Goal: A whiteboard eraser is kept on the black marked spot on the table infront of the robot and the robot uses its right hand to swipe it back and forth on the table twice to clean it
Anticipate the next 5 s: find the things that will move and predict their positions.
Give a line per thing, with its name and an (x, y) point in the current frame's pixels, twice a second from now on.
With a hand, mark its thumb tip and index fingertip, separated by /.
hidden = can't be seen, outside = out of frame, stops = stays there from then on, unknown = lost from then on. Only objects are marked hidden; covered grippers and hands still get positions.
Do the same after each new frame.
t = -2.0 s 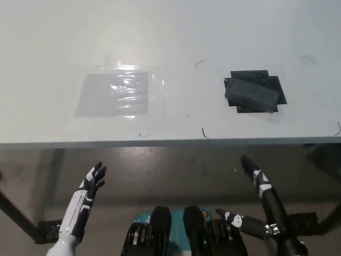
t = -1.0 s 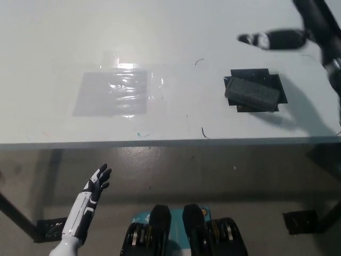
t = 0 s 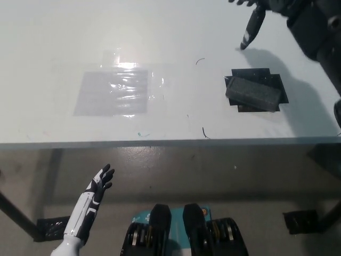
dark grey whiteboard eraser: (253, 94) (253, 94) (253, 94) (253, 94) (253, 94) (253, 94) (251, 95) (251, 93) (265, 75) (263, 86) (257, 90)
left robot hand: (101, 183)/(109, 165) (100, 188)/(109, 161) (100, 188)/(109, 161) (100, 188)/(109, 160) (100, 188)/(109, 159) (100, 188)/(108, 159) (100, 188)/(108, 159) (100, 188)/(109, 159) (98, 184)/(107, 155) (96, 202)/(105, 174) (96, 227)/(105, 200)
right robot hand: (242, 48)/(230, 1) (245, 12)/(234, 0) (246, 53)/(237, 9) (255, 76)/(248, 37) (259, 96)/(252, 63) (251, 110)/(248, 72) (247, 118)/(245, 78) (244, 98)/(252, 71) (257, 81)/(265, 55) (253, 92)/(264, 64) (247, 99)/(257, 68)

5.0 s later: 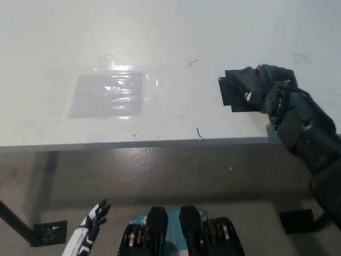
dark grey whiteboard eraser: (257, 90) (188, 98) (134, 111) (247, 88) (325, 91) hidden (302, 89) (246, 89) (278, 84) (260, 91) (257, 92)
left robot hand: (96, 227)/(105, 200) (97, 234)/(106, 208) (99, 229)/(108, 202) (97, 223)/(106, 196) (97, 221)/(106, 195) (97, 217)/(106, 190) (99, 218)/(108, 191) (98, 217)/(107, 191) (96, 217)/(106, 190) (97, 213)/(106, 185) (97, 212)/(107, 185)
right robot hand: (247, 99)/(257, 68) (177, 107)/(186, 77) (128, 120)/(131, 90) (237, 99)/(245, 65) (315, 101)/(326, 69) outside (290, 100)/(299, 67) (235, 89)/(239, 64) (279, 85)/(279, 58) (237, 58)/(248, 17) (225, 29)/(249, 2)

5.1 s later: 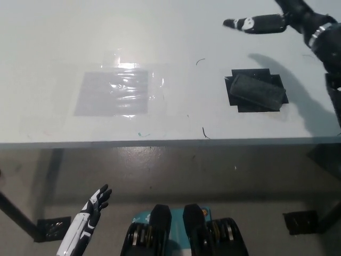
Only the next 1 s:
right robot hand: (224, 23)/(250, 0) (262, 90)/(280, 28) (226, 209)/(248, 144)

